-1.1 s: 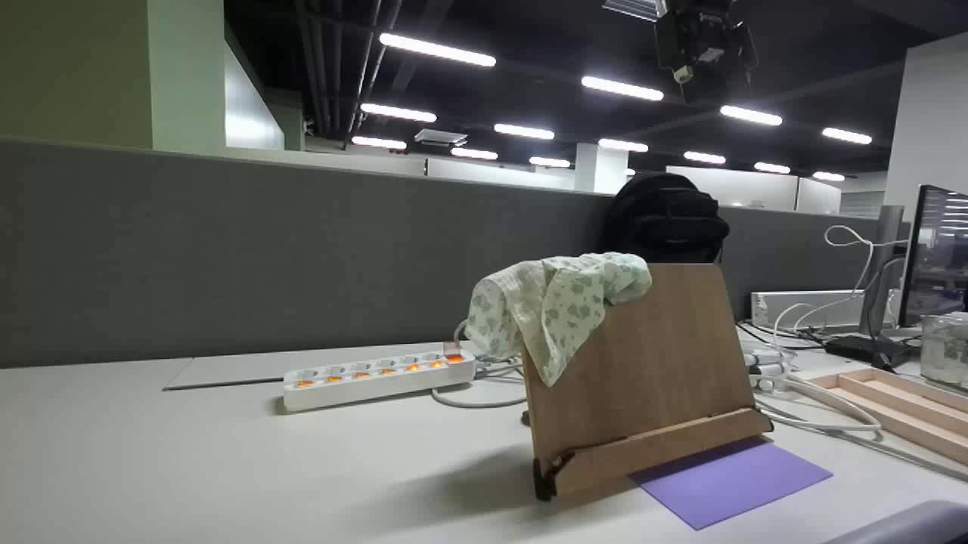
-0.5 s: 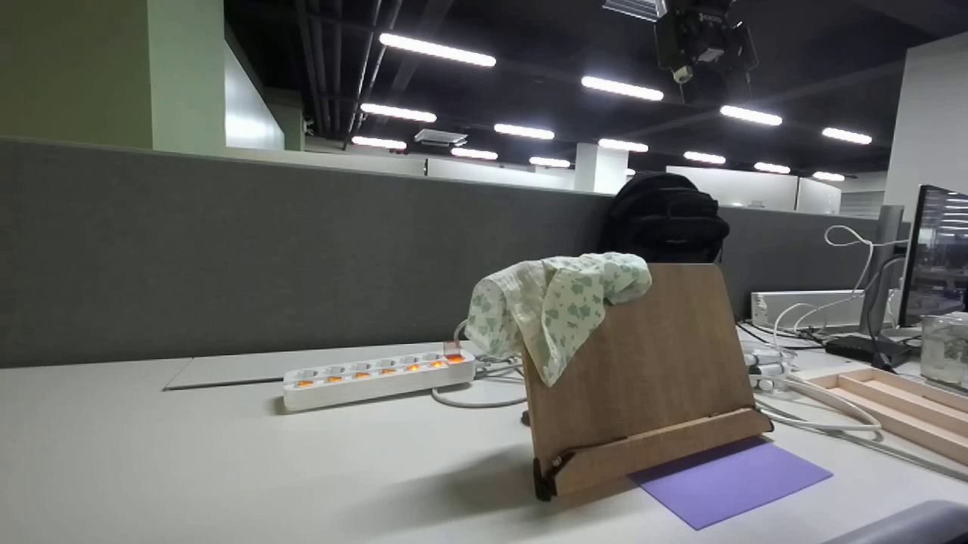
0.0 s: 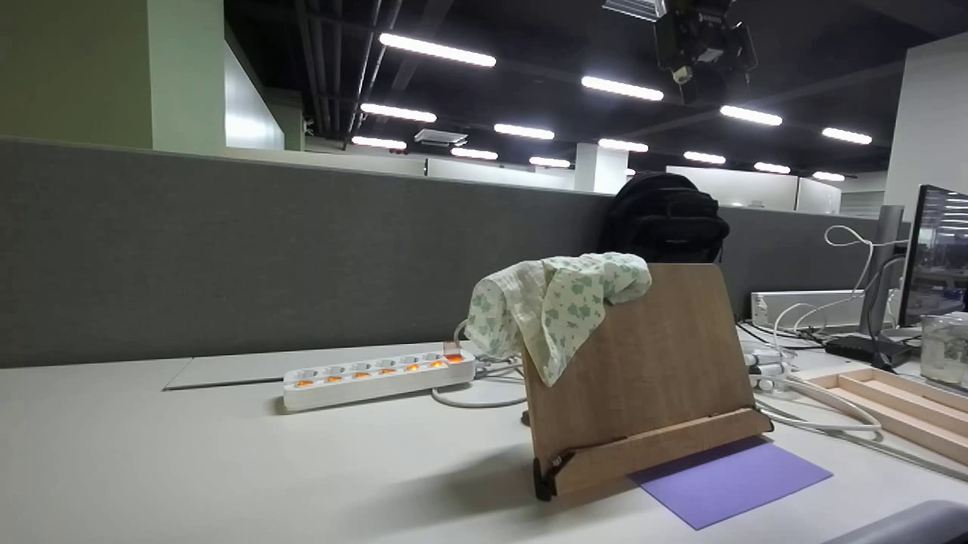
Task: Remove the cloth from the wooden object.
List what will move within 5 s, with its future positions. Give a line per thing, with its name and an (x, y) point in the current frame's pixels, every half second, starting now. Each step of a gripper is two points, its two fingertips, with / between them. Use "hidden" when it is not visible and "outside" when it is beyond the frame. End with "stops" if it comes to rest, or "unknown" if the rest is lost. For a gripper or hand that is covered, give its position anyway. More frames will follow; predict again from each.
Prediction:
green floral cloth: (551, 308) (551, 308) (551, 308) (551, 308) (551, 308) (551, 309) (546, 314) (513, 335) (481, 356) (423, 396) (394, 427)
black robot gripper: (685, 101)/(743, 97) (641, 148)/(694, 145) (608, 203)/(662, 202) (604, 238)/(665, 239) (603, 261)/(667, 263) (592, 271)/(652, 272) (588, 281)/(625, 278) (532, 284)/(558, 280) (476, 286)/(491, 282) (421, 319)/(432, 312) (397, 346)/(406, 339)

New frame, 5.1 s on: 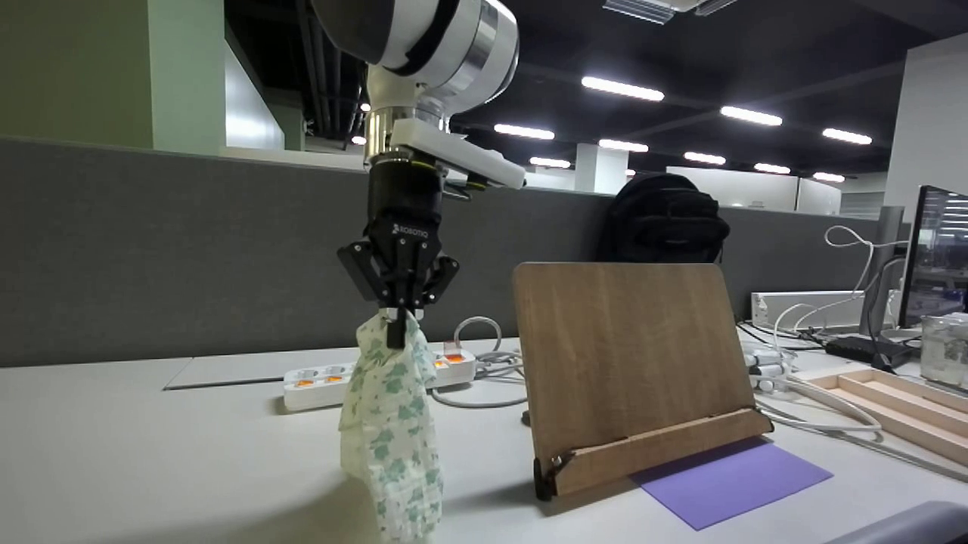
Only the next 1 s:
green floral cloth: (392, 431) (378, 458) (373, 484)
black robot gripper: (395, 349)/(404, 342) (385, 387)/(393, 377) (392, 435)/(400, 422)

